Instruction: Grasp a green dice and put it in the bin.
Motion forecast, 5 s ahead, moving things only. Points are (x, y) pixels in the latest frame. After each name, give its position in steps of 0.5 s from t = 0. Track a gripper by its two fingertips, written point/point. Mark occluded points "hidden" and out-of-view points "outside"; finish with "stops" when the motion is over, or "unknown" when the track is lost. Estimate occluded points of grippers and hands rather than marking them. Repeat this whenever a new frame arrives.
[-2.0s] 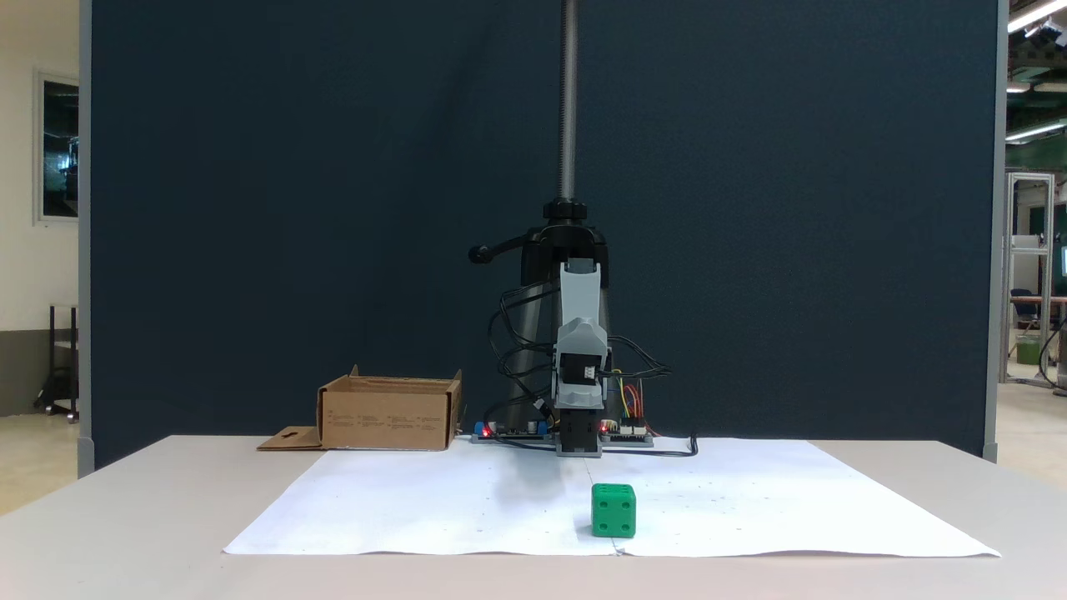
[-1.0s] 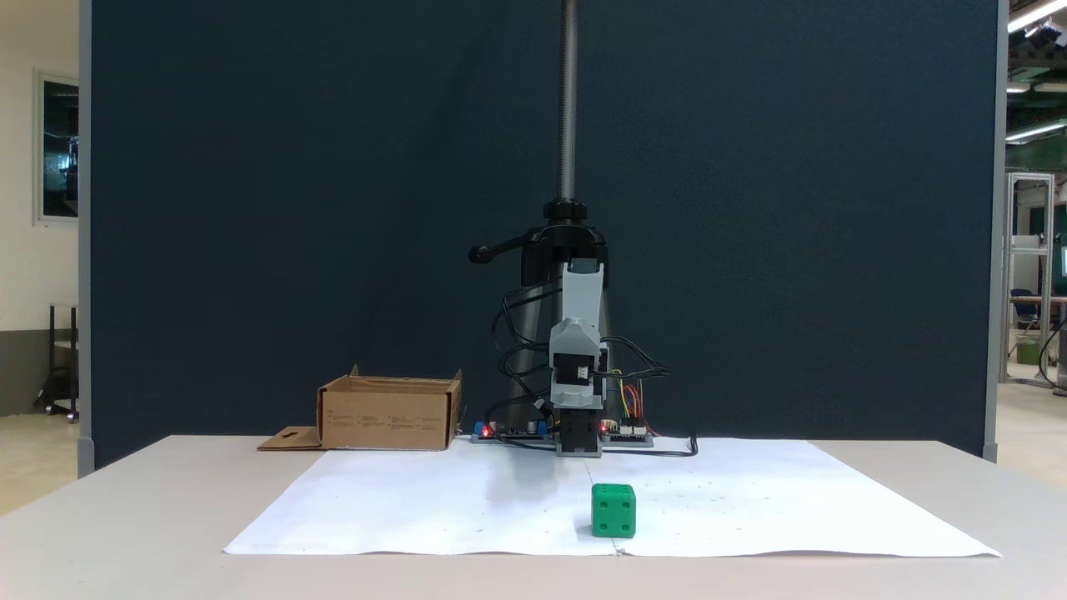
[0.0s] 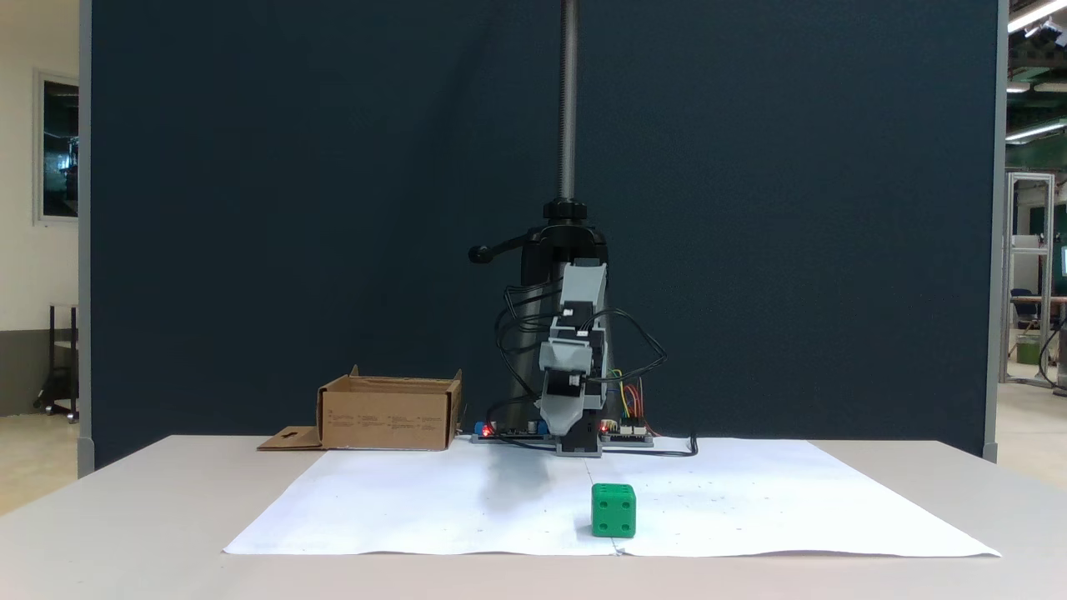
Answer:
green dice: (614, 510) (614, 510) (614, 510) (614, 510) (614, 510) (614, 510) (614, 510) (612, 510) (602, 507) (571, 481) (456, 362)
gripper: (562, 342)/(560, 393) (572, 315)/(570, 358) (570, 375)/(570, 389) (592, 425)/(591, 427) (601, 471)/(604, 465) (599, 508)/(604, 495) (611, 531)/(614, 513) (620, 543)/(621, 526) (621, 540)/(622, 530) (575, 513)/(582, 508) (418, 343)/(440, 357)

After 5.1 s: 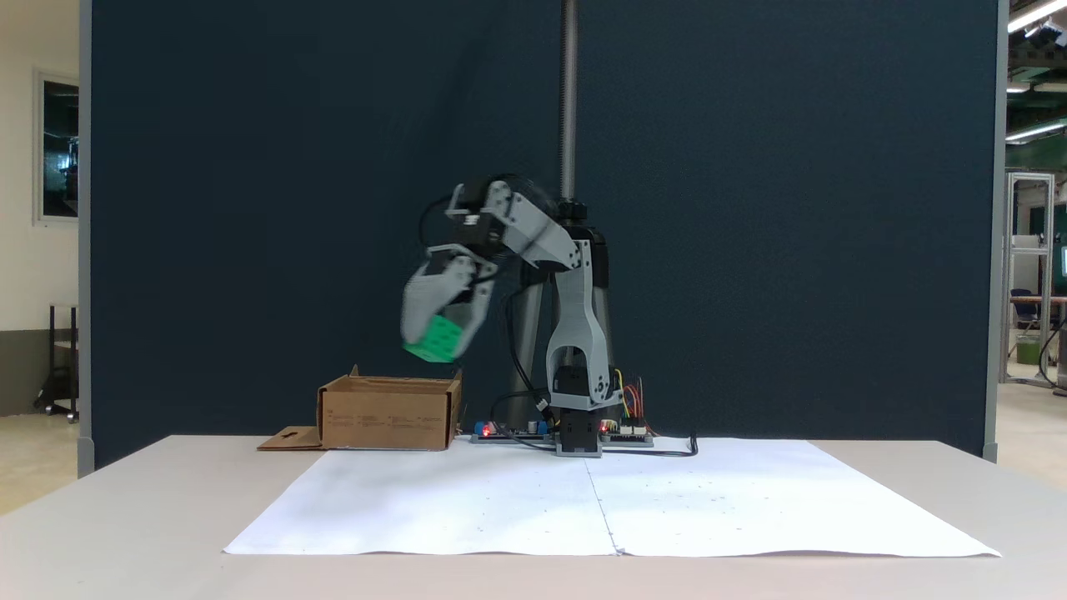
green dice: (433, 338) (385, 325) (390, 347) (395, 369) (398, 382) hidden hidden hidden hidden hidden hidden
gripper: (394, 328)/(417, 343) (338, 310)/(360, 324) (350, 301)/(370, 313) (370, 357)/(391, 364) (354, 368)/(375, 377) (335, 363)/(372, 379) (304, 220)/(325, 262) (459, 192)/(472, 250) (573, 335)/(574, 378) (572, 409)/(573, 447) (583, 388)/(583, 436)

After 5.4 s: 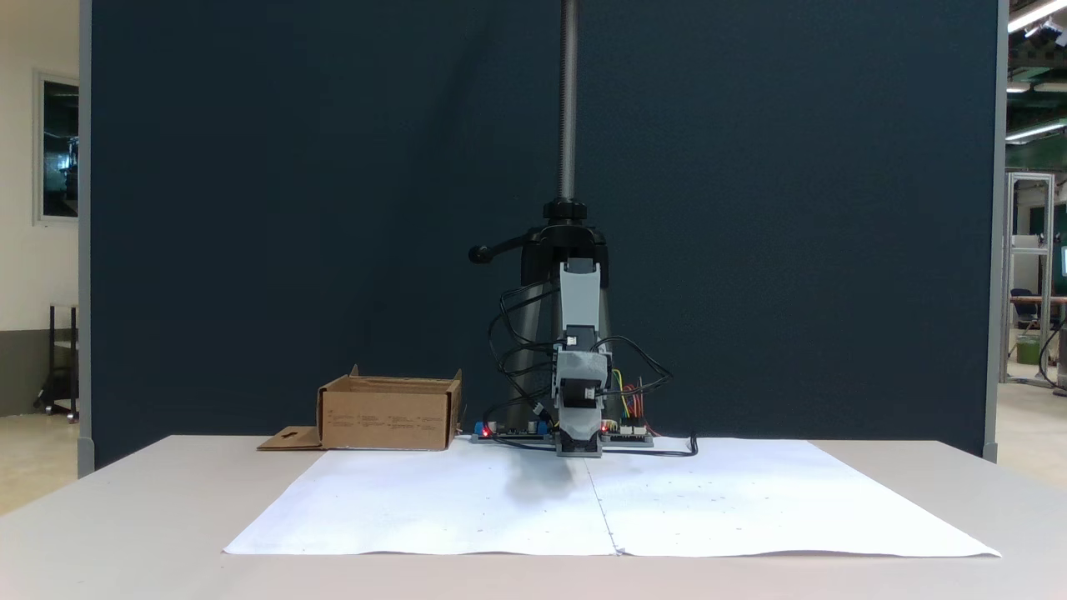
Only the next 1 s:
gripper: (584, 349)/(584, 403) (585, 318)/(585, 374) (588, 317)/(588, 374)

